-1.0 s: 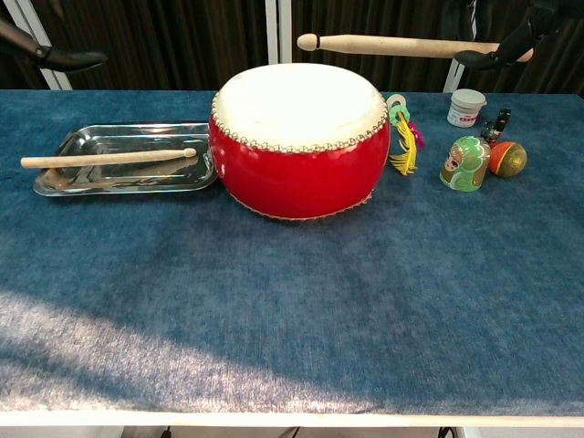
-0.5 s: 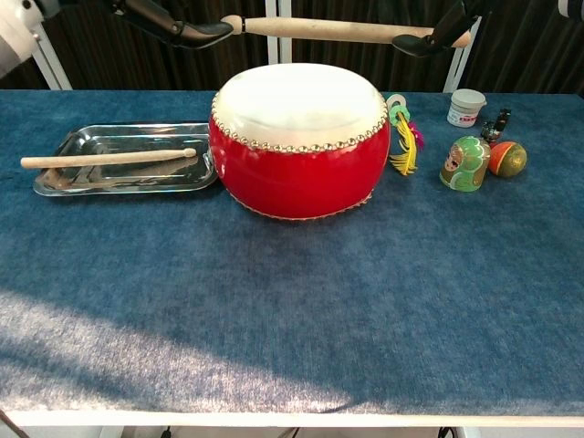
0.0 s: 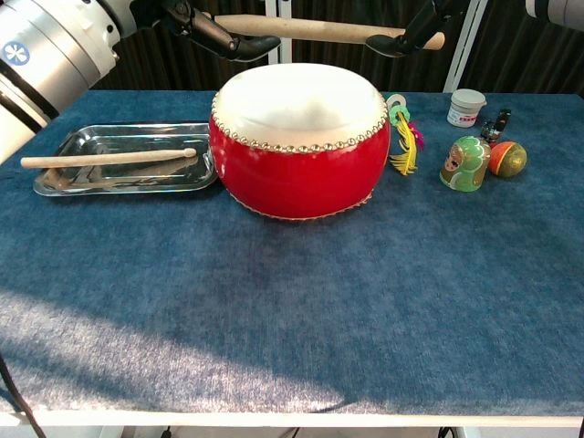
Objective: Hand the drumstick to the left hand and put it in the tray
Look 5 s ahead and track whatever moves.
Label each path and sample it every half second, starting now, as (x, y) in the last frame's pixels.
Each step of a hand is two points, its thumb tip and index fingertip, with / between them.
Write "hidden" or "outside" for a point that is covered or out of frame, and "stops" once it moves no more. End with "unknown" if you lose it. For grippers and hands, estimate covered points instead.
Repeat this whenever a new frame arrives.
wooden drumstick with black ring: (318, 31) (308, 37) (304, 41) (300, 44) (296, 51) (294, 58) (286, 54) (216, 28) (87, 58) (122, 122) (123, 147)
left robot hand: (279, 41)/(257, 0) (284, 54)/(282, 16) (286, 54)/(283, 20) (289, 56)/(286, 25) (294, 62)/(294, 37) (294, 66)/(295, 46) (278, 55)/(272, 40) (196, 30)/(184, 12) (67, 62)/(60, 46) (102, 124)/(98, 113) (104, 146)/(103, 133)
right robot hand: (366, 41)/(357, 20) (356, 47)/(345, 26) (355, 52)/(344, 30) (354, 57)/(342, 34) (352, 63)/(344, 44) (349, 67)/(343, 50) (368, 70)/(345, 20) (395, 43)/(383, 0) outside outside outside

